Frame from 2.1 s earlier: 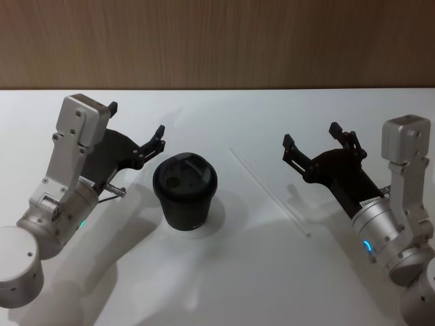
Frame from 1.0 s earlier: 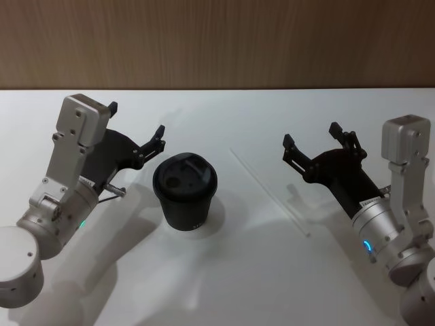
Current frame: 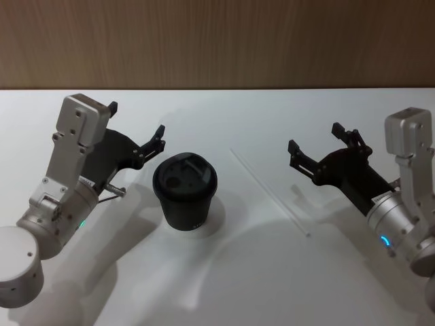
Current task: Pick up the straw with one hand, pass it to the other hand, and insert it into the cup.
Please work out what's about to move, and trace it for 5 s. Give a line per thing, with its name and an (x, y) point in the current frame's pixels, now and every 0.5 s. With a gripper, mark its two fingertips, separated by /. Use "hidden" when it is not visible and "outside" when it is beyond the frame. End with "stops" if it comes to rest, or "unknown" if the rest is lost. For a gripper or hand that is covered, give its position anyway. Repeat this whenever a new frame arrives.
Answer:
robot's right gripper: (292, 143)/(335, 125) (300, 161)/(341, 144) (297, 179)/(337, 160) (281, 195)/(319, 171) (268, 203)/(305, 177) (264, 203)/(300, 178) (267, 202)/(303, 179) (270, 208)/(305, 186) (271, 211)/(307, 189) (272, 213)/(305, 193) (280, 209)/(298, 198)

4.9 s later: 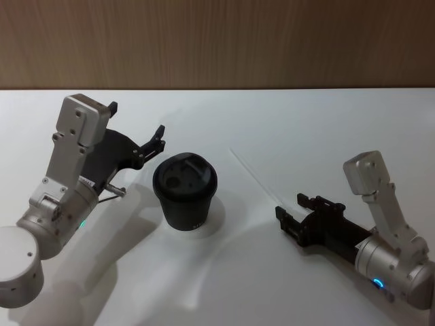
translucent white straw: (270, 191) (271, 188) (276, 188) (282, 169) (290, 116) (294, 62) (283, 24) (259, 15) (217, 14) (188, 14) (165, 15)
robot's right gripper: (278, 210)/(300, 197) (290, 207)/(296, 204) (294, 208)/(295, 207) (301, 188)/(302, 188) (313, 144)/(314, 144) (316, 94)/(317, 93) (304, 45)/(305, 44) (275, 27)/(277, 26) (238, 32)/(239, 30) (204, 33)/(205, 31) (190, 34)/(191, 33)

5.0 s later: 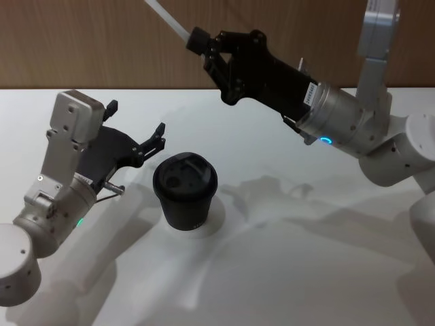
robot's left gripper: (116, 103)/(161, 126) (123, 91)/(168, 114) (125, 73)/(168, 98) (101, 59)/(140, 81) (84, 52)/(111, 64) (109, 45)/(121, 50) (125, 27)/(129, 29) (132, 5)/(131, 8) outside outside outside

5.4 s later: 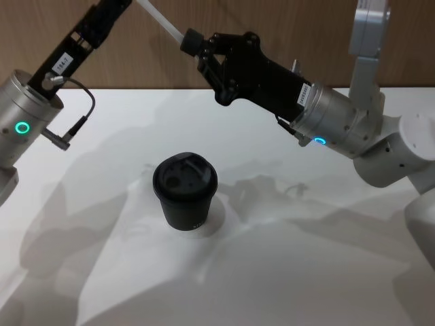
translucent white straw: (158, 16) (158, 16) (158, 16) (157, 24) (157, 33) (156, 44) (151, 58) (146, 67) (145, 76) (144, 87) (145, 100)
robot's left gripper: outside outside outside outside outside (153, 15)/(154, 16) (154, 37)/(155, 38) (151, 49)/(152, 50) (151, 61)/(152, 62) (150, 73)/(151, 73) (152, 86)/(153, 87)
robot's right gripper: (184, 36)/(185, 34) (184, 36)/(185, 34) (184, 36)/(185, 34) (174, 43)/(186, 23) (167, 54)/(192, 13) stops

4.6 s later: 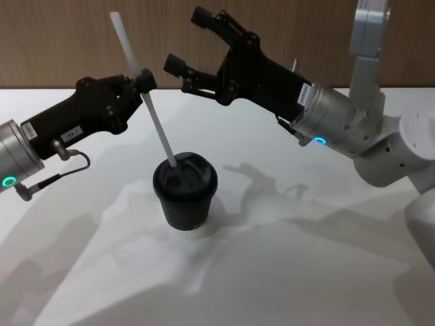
translucent white straw: (144, 90) (145, 103) (144, 109) (150, 130) (156, 151) (154, 154) (153, 158) stops
robot's left gripper: (150, 75)/(151, 76) (151, 87)/(152, 88) (150, 93)/(151, 94) (152, 102)/(153, 103) (157, 107)/(164, 112) (144, 92)/(164, 106) (127, 81)/(154, 98) (120, 83)/(147, 101) (112, 88)/(139, 105) (109, 91)/(139, 111) (108, 92)/(138, 112)
robot's right gripper: (166, 58)/(194, 11) (166, 58)/(194, 11) (166, 58)/(194, 11) (166, 58)/(194, 11) (166, 58)/(194, 11) (166, 58)/(194, 11) (173, 55)/(200, 6) (192, 71)/(215, 20) (204, 94)/(221, 41) (207, 104)/(221, 50) (209, 108)/(221, 52)

